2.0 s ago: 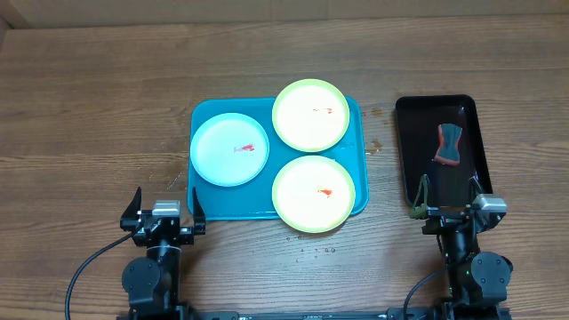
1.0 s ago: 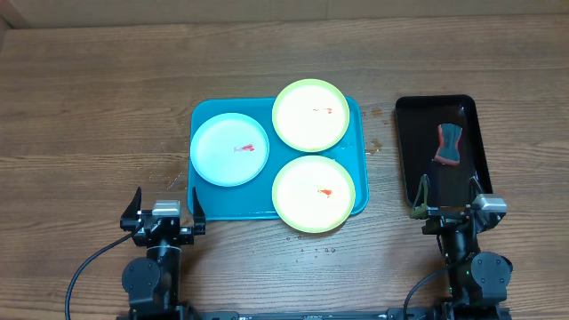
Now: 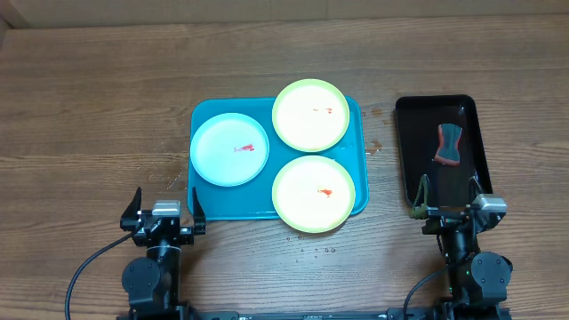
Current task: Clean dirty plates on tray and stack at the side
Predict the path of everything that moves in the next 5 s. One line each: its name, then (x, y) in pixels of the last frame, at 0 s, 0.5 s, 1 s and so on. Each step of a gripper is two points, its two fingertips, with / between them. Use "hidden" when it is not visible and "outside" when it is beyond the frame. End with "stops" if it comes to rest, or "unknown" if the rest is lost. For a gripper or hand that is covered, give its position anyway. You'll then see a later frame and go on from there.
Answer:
robot's left gripper: (142, 189)/(192, 189) (142, 189)/(192, 189) (142, 189)/(192, 189) (154, 187)/(203, 192) (157, 153)/(207, 163) (167, 126)/(212, 134) (181, 131)/(221, 135) (176, 137)/(219, 134) (181, 146)/(216, 136) (194, 174)/(213, 166) (193, 168)/(207, 161)
robot's right gripper: (417, 181)/(465, 180) (417, 181)/(465, 180) (417, 181)/(465, 180) (403, 189)/(449, 182) (404, 181)/(450, 171) (400, 153)/(445, 150) (397, 134)/(441, 133) (388, 139)/(428, 144) (388, 149)/(424, 156) stops

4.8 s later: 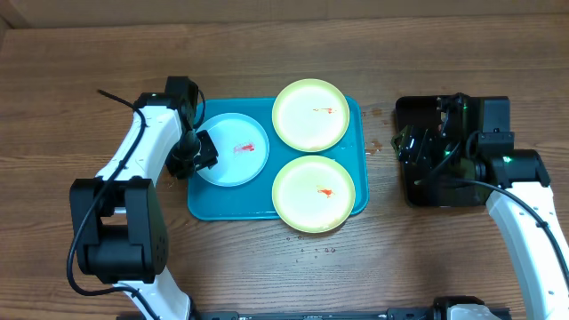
light blue plate: (229, 149) (229, 149) (234, 148) (242, 161) (241, 161) (241, 161) (241, 160) stops
robot's left gripper: (193, 175)/(208, 167) (193, 167)/(206, 161) (200, 172)/(203, 171) (202, 179)/(213, 176) (197, 156)/(216, 156) (201, 154)/(209, 155) (205, 153)/(205, 153) (202, 163)/(203, 163) (210, 163)/(210, 163) stops
robot's right gripper: (388, 149)/(424, 155) (388, 150)/(424, 156) (388, 152)/(424, 159) (388, 152)/(424, 159) (388, 153)/(424, 159) (388, 153)/(424, 159) (388, 152)/(421, 158) (404, 126)/(436, 137) (407, 119)/(440, 130) (428, 128)/(456, 138) (442, 143)/(459, 148)

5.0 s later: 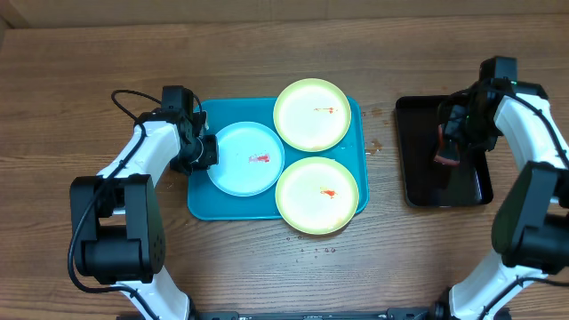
red and green sponge: (448, 144) (445, 131) (442, 117) (332, 107) (276, 129) (262, 148) (248, 166) (249, 173) (248, 160) (246, 162) (248, 169)
robot's right gripper: (442, 143)/(459, 148) (445, 149)/(446, 149) (437, 121)/(437, 121) (327, 111)/(327, 111) (266, 143)/(266, 143) (265, 154)/(265, 154) (249, 166)/(249, 166) (252, 178)/(252, 178) (263, 147)/(263, 147) (231, 173)/(231, 173) (255, 183)/(255, 183)

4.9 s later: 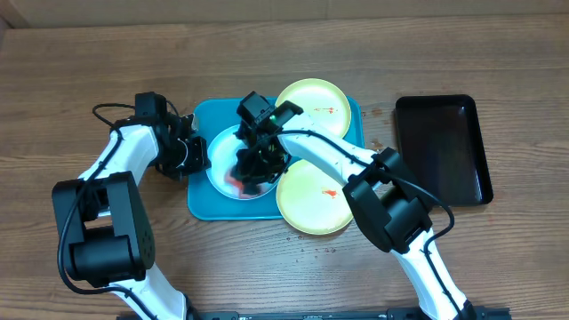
light blue plate: (245, 162) (239, 152) (233, 141) (220, 125) (209, 109) (204, 98) (220, 135) (168, 140) (145, 154) stops
red and green sponge: (243, 181) (270, 121) (297, 60) (323, 57) (344, 56) stops
robot's left gripper: (209, 165)/(209, 165) (206, 168)/(207, 168) (191, 145)/(191, 145) (179, 139)/(179, 139) (176, 123)/(176, 123) (179, 115)/(179, 115) (182, 135)/(182, 135) (110, 161)/(110, 161) (113, 174)/(113, 174) (104, 180)/(114, 170) (184, 113)/(201, 106)
robot's right gripper: (249, 188)/(249, 188) (249, 144)/(249, 144) (306, 72)/(306, 72) (345, 64)/(345, 64) stops

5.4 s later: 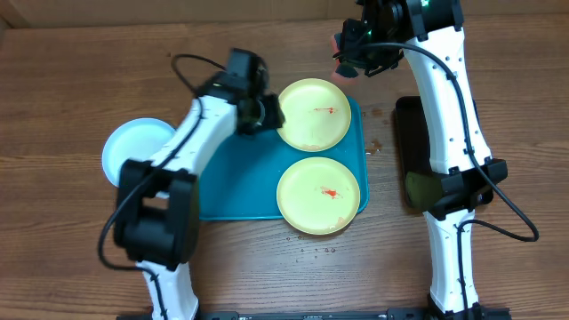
yellow plate with thin red streak: (312, 115) (306, 114) (295, 113) (268, 148) (265, 150) (272, 154) (268, 148) (259, 142) stops
yellow plate with red blot: (318, 196) (318, 196) (318, 196) (325, 204) (325, 204) (330, 211) (331, 220) stops
red and green sponge: (344, 59) (344, 59) (343, 59) (331, 72) (326, 81) (325, 83) (308, 99) (289, 116) (277, 149) (257, 148) (280, 134)
robot's left gripper: (270, 126)/(284, 122) (277, 134)/(283, 132) (268, 125)/(268, 125) (231, 150)/(231, 150) (218, 160)/(235, 156) (239, 167)/(239, 167) (232, 157)/(232, 157) (223, 154)/(223, 154) stops
robot's right gripper: (344, 68)/(344, 68) (344, 67)/(344, 67) (344, 67)/(344, 67) (332, 80)/(332, 80) (327, 89)/(327, 89) (327, 88)/(327, 88) (307, 105)/(307, 105) (282, 130)/(282, 130) (276, 153)/(276, 153) (260, 154)/(260, 154) (284, 138)/(284, 138)

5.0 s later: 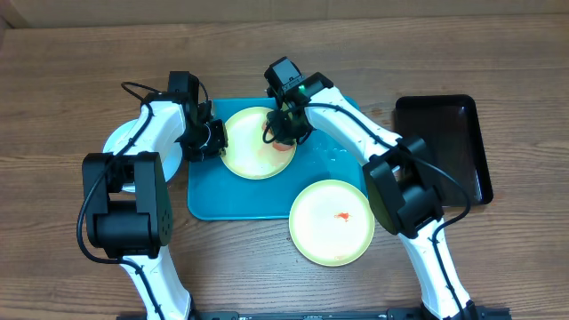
yellow plate with thin red streak: (258, 143) (257, 144) (256, 147) (227, 133) (211, 113) (204, 87) (204, 82) (217, 121) (158, 142) (145, 149) (144, 153)
red and green sponge: (280, 134) (269, 139) (273, 156) (295, 109) (311, 88) (324, 84) (324, 84) (325, 86) (325, 88) stops
robot's left gripper: (222, 154)/(222, 154) (222, 154)/(222, 154) (220, 154)/(220, 154) (193, 140)/(193, 140) (165, 120)/(165, 120) (173, 106)/(173, 106) (176, 98)/(176, 98) (179, 120)/(179, 120) (119, 160)/(119, 160) (114, 169)/(114, 169) (98, 188)/(122, 165)
robot's right gripper: (284, 138)/(284, 138) (256, 157)/(256, 157) (276, 162)/(276, 162) (293, 108)/(293, 108) (326, 91)/(326, 91) (325, 91)/(325, 91) (325, 91)/(325, 91) (326, 93)/(326, 93) (326, 95)/(326, 95) stops

